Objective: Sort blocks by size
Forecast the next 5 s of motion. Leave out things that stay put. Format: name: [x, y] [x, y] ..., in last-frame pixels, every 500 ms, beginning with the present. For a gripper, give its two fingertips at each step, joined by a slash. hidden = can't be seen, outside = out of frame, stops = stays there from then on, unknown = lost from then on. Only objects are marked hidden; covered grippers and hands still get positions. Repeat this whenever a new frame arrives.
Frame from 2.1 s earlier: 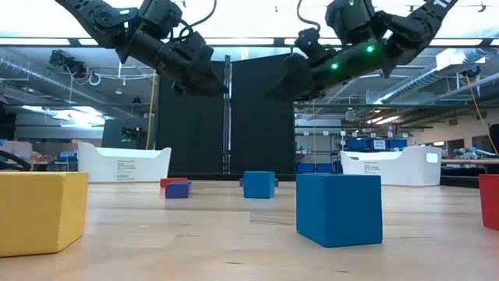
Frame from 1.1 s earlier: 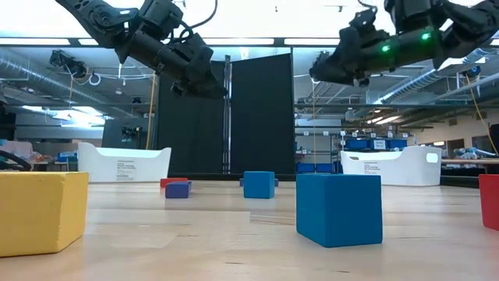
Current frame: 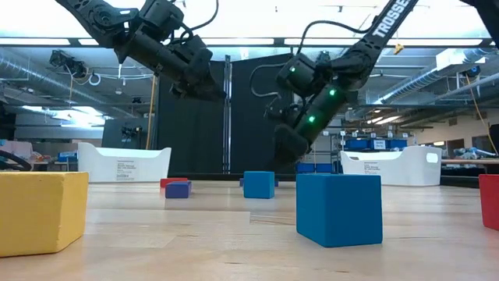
flat purple block: [259, 183] [259, 183] [256, 182] [207, 144] [152, 126] [133, 130] hidden hidden hidden hidden hidden
robot's left gripper: [220, 100]/[226, 97] [220, 99]/[226, 95] [228, 80]/[233, 74] [208, 43]/[211, 35] [187, 31]/[190, 22] [186, 36]/[188, 27] [187, 35]/[189, 26] [177, 42]/[180, 33] [203, 120]/[209, 117] [249, 145]/[255, 146] [258, 169]/[261, 173]
robot's right gripper: [264, 176]/[269, 173] [265, 187]/[271, 184] [265, 187]/[268, 186] [212, 143]/[217, 144] [151, 133]/[158, 134] [136, 134]/[143, 136] [144, 129]/[158, 133] [170, 90]/[180, 94] [270, 66]/[278, 70] [307, 49]/[313, 53] [311, 48]/[316, 52]

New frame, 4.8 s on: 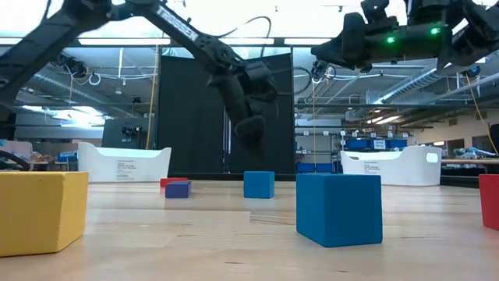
red block: hidden hidden hidden [283, 155] [317, 134] [343, 124] [353, 129] hidden hidden hidden hidden
robot's left gripper: [258, 162]/[261, 165] [259, 174]/[262, 176] [263, 183]/[266, 184] [273, 169]/[277, 167] [323, 131]/[329, 126] [347, 127]/[352, 119] [354, 124]/[362, 120] [355, 137]/[364, 133] [351, 136]/[367, 127] [346, 104]/[346, 103] [305, 85]/[305, 85]
robot's right gripper: [310, 50]/[316, 55] [311, 46]/[317, 50] [311, 46]/[317, 50] [321, 14]/[325, 22] outside outside outside outside outside outside outside

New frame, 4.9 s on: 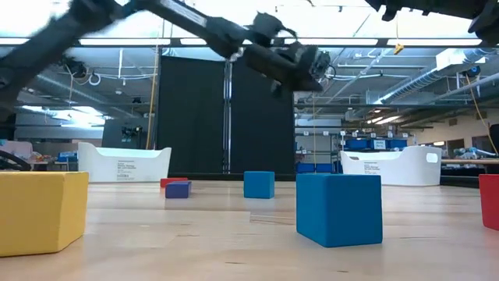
flat green block: hidden hidden hidden hidden hidden hidden [290, 145] [203, 101] [156, 107] hidden hidden
robot's left gripper: [319, 88]/[320, 88] [231, 51]/[231, 51] [188, 44]/[188, 44] [186, 53]/[186, 53] [186, 53]/[186, 53] [186, 53]/[186, 53] [186, 44]/[186, 44] [173, 13]/[173, 13] [167, 4]/[167, 4] [167, 4]/[167, 4] [167, 9]/[167, 9]
robot's right gripper: outside [309, 17]/[314, 23] [285, 105]/[291, 106] [332, 148]/[345, 149] [347, 203]/[366, 196] [349, 203]/[356, 201] [297, 144]/[304, 144] [196, 94]/[201, 98] [148, 106]/[154, 109] [141, 113]/[155, 123] [135, 91]/[146, 98]

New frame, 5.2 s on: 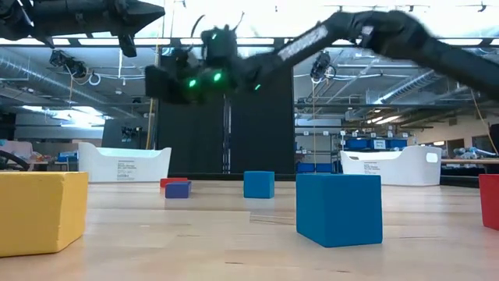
blue cube: [259, 185] [259, 185] [259, 185] [259, 185] [259, 185] [267, 175] [309, 129] [344, 101] [354, 128] [350, 142] hidden
robot's left gripper: [165, 11]/[165, 11] [187, 68]/[187, 67] [227, 94]/[224, 86] [251, 133]/[240, 128] [258, 174]/[246, 174] [273, 189]/[269, 190] [320, 119]/[324, 116] [356, 105]/[362, 101] [356, 137]/[363, 133] [353, 136]/[368, 123] [343, 105]/[343, 105]
robot's right gripper: [147, 90]/[157, 93] [245, 69]/[252, 73] [323, 47]/[328, 52] [334, 42]/[338, 48] [337, 39]/[342, 46] [338, 39]/[342, 45] [343, 16]/[346, 24] outside outside outside outside

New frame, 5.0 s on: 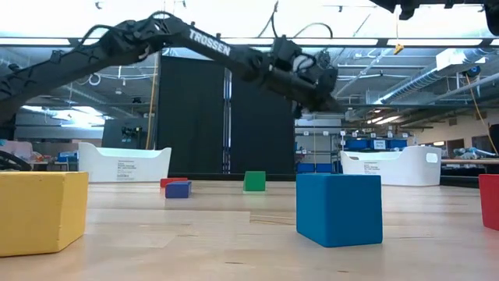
robot's left gripper: [343, 105]/[343, 105] [290, 62]/[290, 62] [220, 42]/[220, 41] [189, 76]/[189, 76] [194, 65]/[194, 65] [197, 51]/[197, 51] [197, 46]/[197, 45] [198, 34]/[198, 33] stops
robot's right gripper: outside [318, 22]/[322, 28] [253, 123]/[256, 124] [215, 126]/[217, 129] [170, 141]/[179, 145] [153, 101]/[181, 112] [288, 92]/[312, 93] outside outside outside outside

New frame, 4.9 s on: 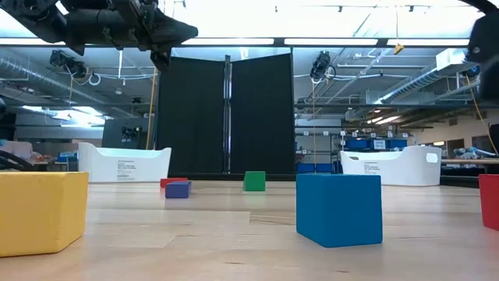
blue rectangular block: hidden [341, 93] [185, 74] [162, 101] [150, 115] hidden hidden hidden hidden hidden hidden
robot's left gripper: [198, 32]/[198, 31] outside outside outside outside outside [177, 36]/[177, 35] [176, 86]/[174, 80] [159, 65]/[149, 55] [234, 119]/[237, 118] [254, 143]/[242, 146]
robot's right gripper: outside [330, 105]/[346, 107] [177, 75]/[187, 81] [159, 100]/[167, 106] [141, 115]/[151, 122] [132, 93]/[151, 104] [216, 64]/[226, 72] [310, 38]/[317, 48] [317, 35]/[322, 45] [323, 17]/[326, 29] [327, 8]/[328, 21]

